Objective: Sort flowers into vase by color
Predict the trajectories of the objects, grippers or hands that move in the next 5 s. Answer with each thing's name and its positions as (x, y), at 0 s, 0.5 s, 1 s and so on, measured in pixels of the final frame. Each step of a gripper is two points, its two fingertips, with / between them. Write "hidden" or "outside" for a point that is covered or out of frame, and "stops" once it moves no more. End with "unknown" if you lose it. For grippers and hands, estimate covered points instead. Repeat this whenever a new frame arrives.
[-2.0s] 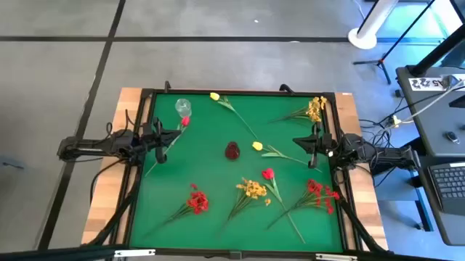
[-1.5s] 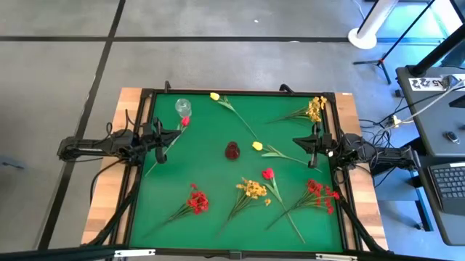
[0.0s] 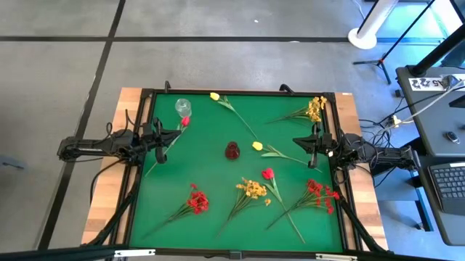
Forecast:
yellow tulip: (281, 155) (281, 155) (281, 155) (281, 155) (281, 155) (281, 155) (281, 155) (277, 146) (270, 132) (264, 117) (253, 114)
robot's right gripper: (293, 141)/(293, 140) (293, 141)/(293, 140) (293, 141)/(293, 140) (301, 133)/(301, 133) (290, 126)/(290, 126) (292, 129)/(293, 129) (281, 154)/(283, 147) (279, 157)/(281, 150) (280, 154)/(281, 151) (267, 127)/(267, 127) (253, 115)/(253, 115)

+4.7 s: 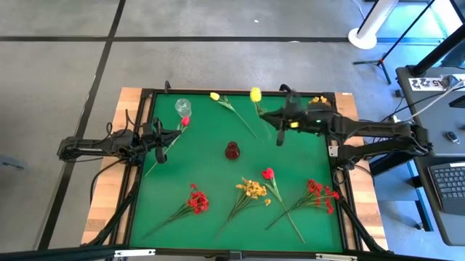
yellow tulip: (261, 112) (249, 116) (236, 120) (240, 123) (248, 126) (252, 129) stops
robot's right gripper: (259, 116)/(259, 116) (246, 118)/(246, 118) (233, 123)/(233, 123) (232, 130)/(233, 119) (254, 132)/(257, 116) (253, 135)/(255, 120) (246, 137)/(249, 122) (250, 130)/(253, 114) (249, 125)/(253, 109) (263, 115)/(268, 98) (282, 127)/(286, 112)

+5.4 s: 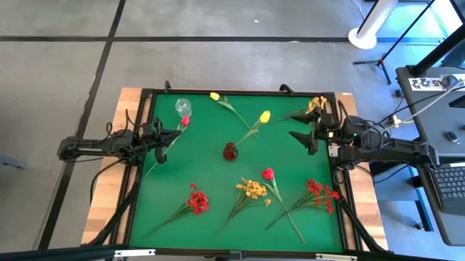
red tulip: (171, 143) (171, 143) (171, 143) (171, 143) (172, 143) (176, 141) (181, 118) (185, 82) (179, 68) (178, 69) (180, 77)
robot's left gripper: (181, 133)/(181, 133) (177, 126)/(177, 126) (176, 125)/(178, 126) (170, 140)/(177, 143) (168, 142)/(176, 145) (174, 143)/(176, 143) (186, 117)/(186, 117) (187, 81)/(187, 81) (181, 70)/(182, 70) (179, 71)/(179, 71) (184, 77)/(186, 78)
robot's right gripper: (289, 132)/(291, 117) (287, 135)/(289, 120) (287, 133)/(290, 118) (286, 134)/(290, 119) (286, 135)/(289, 120) (286, 136)/(289, 121) (286, 136)/(288, 122) stops

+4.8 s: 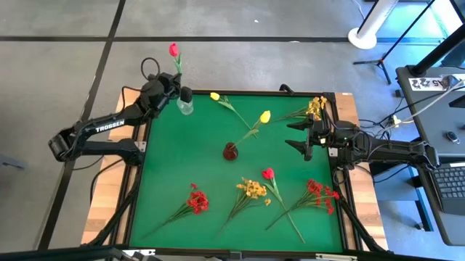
red tulip: (179, 70) (183, 86) (181, 94) (186, 97) stops
red flower bunch: (311, 200) (311, 200) (311, 200) (311, 200) (311, 200) (311, 200) (311, 200) (311, 200) (311, 196) (294, 176) (278, 166)
robot's left gripper: (181, 75)/(182, 75) (179, 79)/(185, 82) (170, 85)/(181, 91) (165, 99)/(176, 105) (187, 125)/(193, 134) (192, 129)/(197, 138) (196, 133)/(201, 142) (198, 140)/(203, 150) (203, 145)/(206, 155) (227, 162)/(226, 175) (242, 169)/(241, 178)
robot's right gripper: (285, 140)/(287, 125) (285, 139)/(288, 124) (285, 139)/(288, 124) (286, 138)/(288, 124) (299, 167)/(295, 154) (298, 190)/(295, 176) (303, 209)/(301, 197) (305, 207)/(304, 197) (303, 195)/(303, 194) (292, 180)/(292, 180) (279, 171)/(279, 171)

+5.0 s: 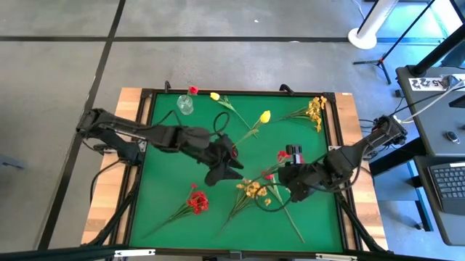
red flower bunch: (278, 166) (275, 166) (271, 165) (267, 165) (269, 163) (269, 160) (255, 141) (219, 94) (175, 68) (159, 56) (168, 56)
robot's left gripper: (242, 169)/(241, 178) (249, 175)/(250, 182) (245, 184)/(245, 190) (240, 186)/(241, 191) (239, 186)/(239, 189) (236, 185)/(236, 185) (230, 167)/(230, 167) (204, 120)/(204, 120) (185, 92)/(185, 92) (180, 86)/(180, 86) (178, 82)/(179, 83)
robot's right gripper: (279, 171)/(279, 171) (269, 175)/(269, 175) (267, 171)/(267, 171) (267, 171)/(267, 171) (267, 172)/(267, 171) (267, 173)/(267, 170) (276, 172)/(275, 157) (293, 167)/(296, 152) (283, 174)/(286, 160) (284, 183)/(282, 169) (288, 152)/(289, 140)

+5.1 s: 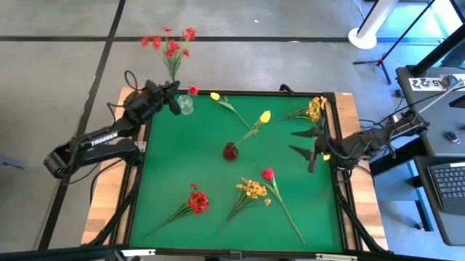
red flower bunch: (171, 56) (174, 57) (178, 61) (182, 65) (186, 67) stops
robot's left gripper: (179, 82)/(179, 82) (184, 82)/(184, 82) (187, 87)/(187, 87) (185, 92)/(187, 93) (184, 93)/(189, 97) (182, 88)/(188, 93) (177, 85)/(184, 88) (180, 71)/(187, 75) (182, 75)/(187, 77) (189, 76)/(189, 76) (183, 79)/(183, 79)
robot's right gripper: (289, 145)/(291, 134) (291, 130)/(296, 121) (289, 131)/(294, 122) stops

